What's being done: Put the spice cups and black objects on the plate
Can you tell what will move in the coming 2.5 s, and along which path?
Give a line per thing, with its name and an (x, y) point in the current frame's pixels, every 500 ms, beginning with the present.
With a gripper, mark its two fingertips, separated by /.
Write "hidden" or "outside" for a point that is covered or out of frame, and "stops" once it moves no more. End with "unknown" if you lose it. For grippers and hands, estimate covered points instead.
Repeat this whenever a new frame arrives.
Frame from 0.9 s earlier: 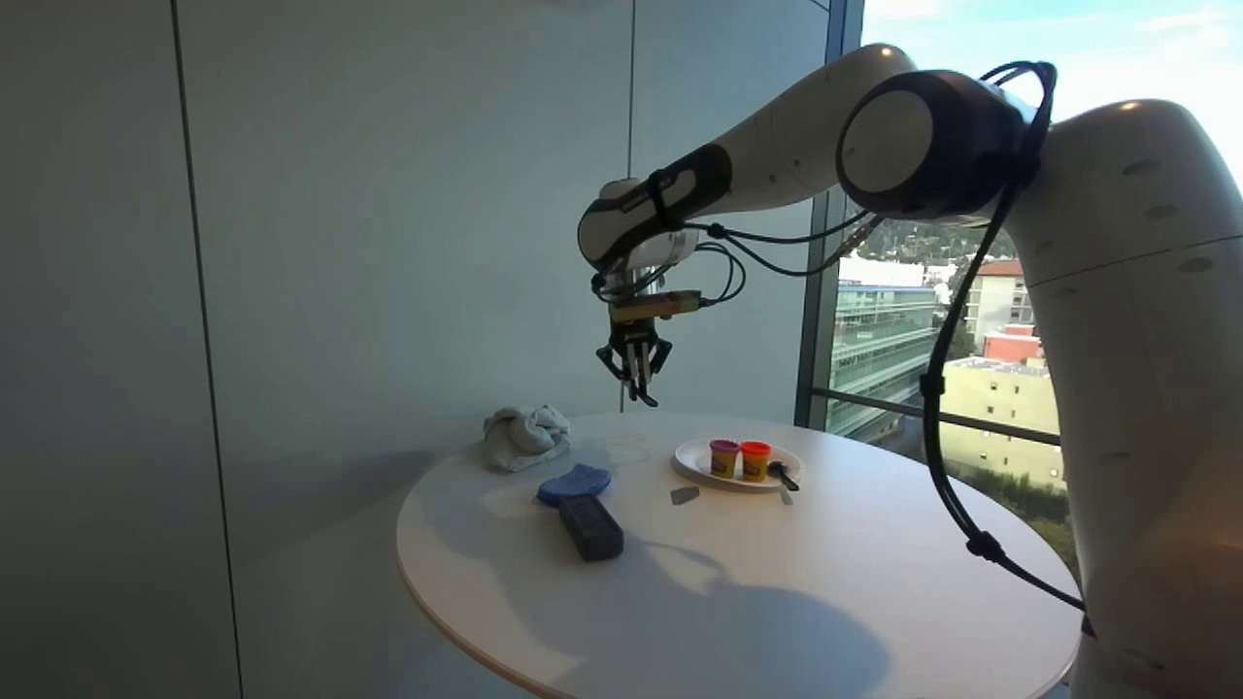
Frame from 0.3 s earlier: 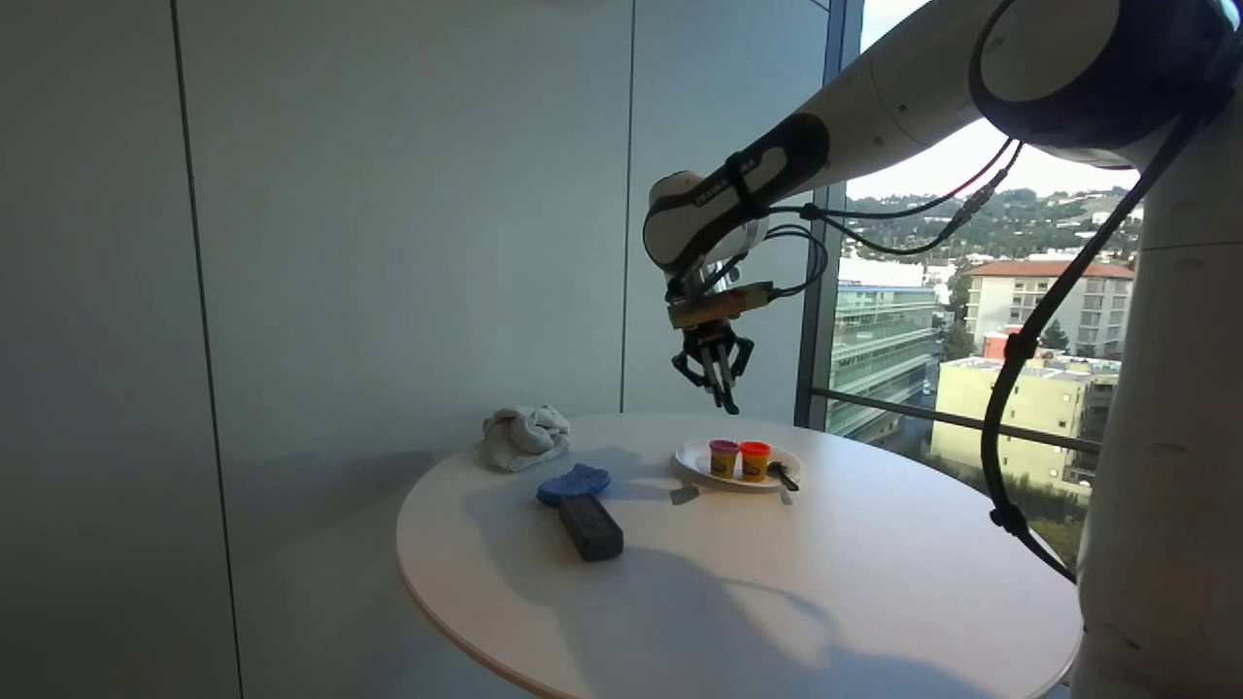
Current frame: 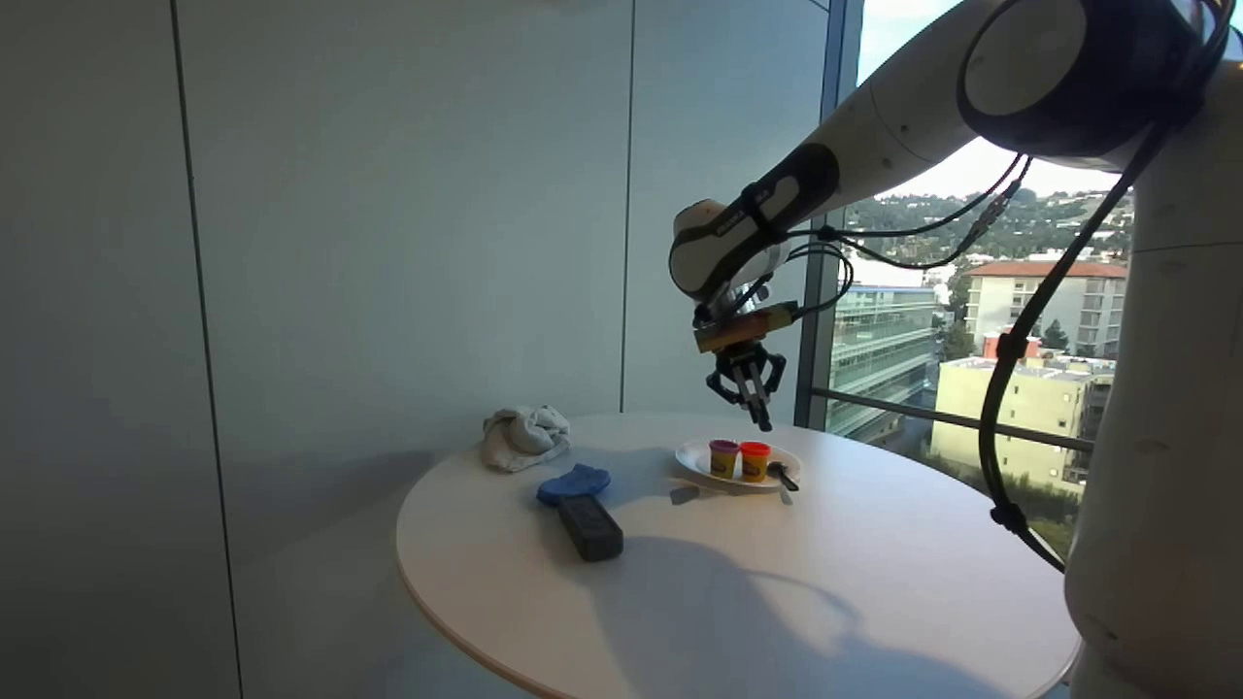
gripper: (765, 417)/(757, 420) (770, 422)/(762, 424) (766, 415)/(752, 419) (771, 407)/(732, 417) (709, 391)/(658, 398) (708, 389)/(649, 392)

